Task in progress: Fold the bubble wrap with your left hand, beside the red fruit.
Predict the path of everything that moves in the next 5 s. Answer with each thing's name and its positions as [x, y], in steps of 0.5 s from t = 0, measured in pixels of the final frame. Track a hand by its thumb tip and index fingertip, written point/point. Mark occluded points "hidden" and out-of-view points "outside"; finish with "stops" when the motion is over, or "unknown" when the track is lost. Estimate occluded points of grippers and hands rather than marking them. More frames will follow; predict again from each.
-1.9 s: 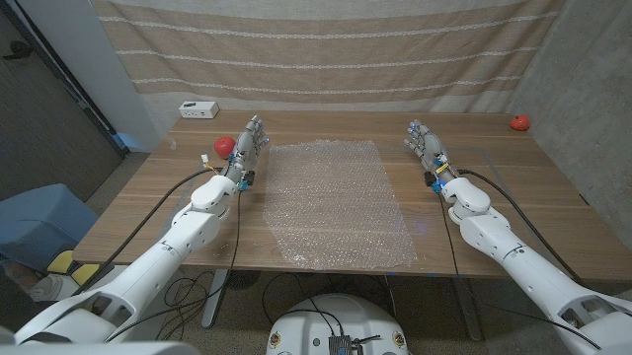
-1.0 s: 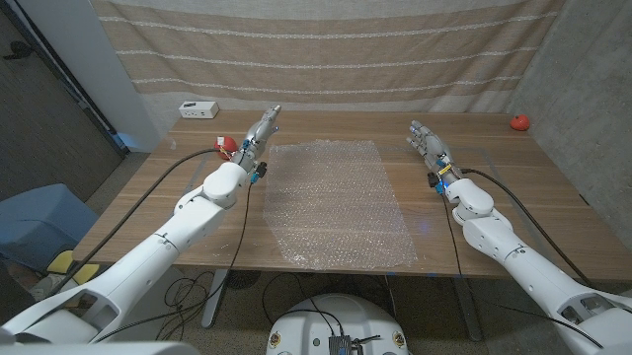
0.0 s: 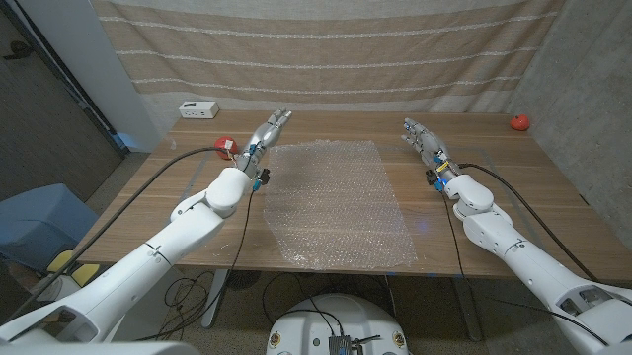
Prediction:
left robot hand: [280, 126]/[290, 111] [280, 125]/[290, 111] [280, 123]/[290, 111] [279, 122]/[289, 111] [277, 124]/[289, 113] [275, 125]/[288, 116] [273, 127]/[285, 120] [273, 128]/[282, 123] [276, 128]/[278, 124] [278, 129]/[274, 122] [279, 132]/[271, 122]
right robot hand: [402, 137]/[405, 121] [398, 137]/[399, 125] [394, 138]/[393, 128] [390, 141]/[389, 133] [386, 151]/[384, 140] [380, 162]/[378, 149] [374, 174]/[371, 160] [369, 186]/[366, 172] [364, 197]/[363, 184] [362, 210]/[361, 198] [367, 219]/[366, 210]

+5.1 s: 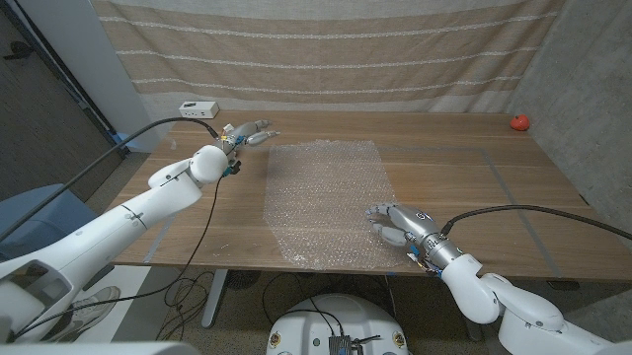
clear bubble wrap sheet: [334, 206] [334, 206] [334, 206] [334, 206] [334, 206] [334, 206] [333, 205] [334, 200] [336, 192] [340, 188] [342, 189]
left robot hand: [279, 133]/[271, 122] [280, 139]/[270, 123] [284, 145]/[275, 125] [290, 147]/[283, 131] [293, 149]/[286, 137] [292, 152]/[286, 144] [289, 153]/[285, 148] [289, 145]/[288, 141] [296, 133]/[298, 127] [311, 125]/[314, 119] [327, 121]/[331, 116]
right robot hand: [368, 221]/[366, 212] [370, 232]/[369, 224] [373, 237]/[371, 228] [373, 237]/[371, 228] [373, 237]/[371, 228] [373, 236]/[371, 226] [372, 235]/[370, 225] stops

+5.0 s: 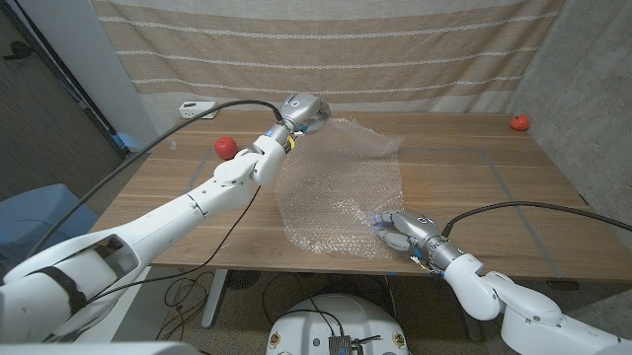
clear bubble wrap sheet: [342, 188] [343, 191] [343, 194] [341, 196] [338, 197] [342, 197] [353, 194] [362, 195] [362, 201] [356, 209] [356, 211]
left robot hand: [326, 121]/[330, 115] [344, 124]/[348, 120] [351, 131]/[355, 128] [344, 138]/[349, 136] [334, 149]/[338, 150] [327, 167]/[331, 170] [319, 181]/[323, 184] [316, 194]/[321, 193] [316, 205]/[321, 202] [317, 211]/[321, 206] [318, 212]/[322, 207]
right robot hand: [376, 232]/[372, 222] [376, 232]/[372, 222] [376, 230]/[372, 220] [373, 226]/[370, 217] [372, 223]/[369, 215] [372, 221]/[369, 213] [379, 218]/[376, 209] [378, 220]/[379, 211] [377, 216]/[384, 208] [378, 208]/[389, 198] [398, 197]/[408, 189]

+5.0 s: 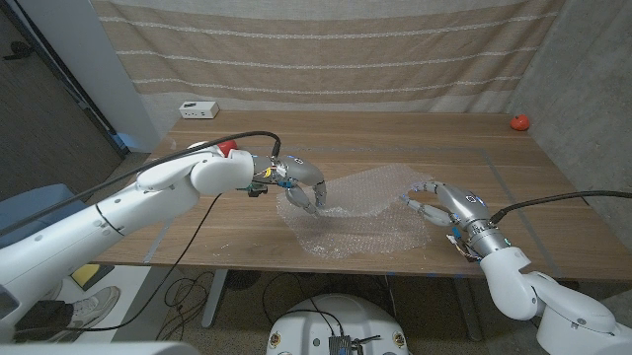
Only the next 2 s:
left robot hand: [318, 212]/[322, 207] [327, 217]/[335, 199] [336, 184]/[348, 154] [334, 147]/[335, 116] [317, 118]/[312, 97]
right robot hand: [400, 196]/[410, 188] [425, 185]/[438, 178] [425, 172]/[435, 163] [423, 157]/[427, 145] [432, 152]/[431, 134]

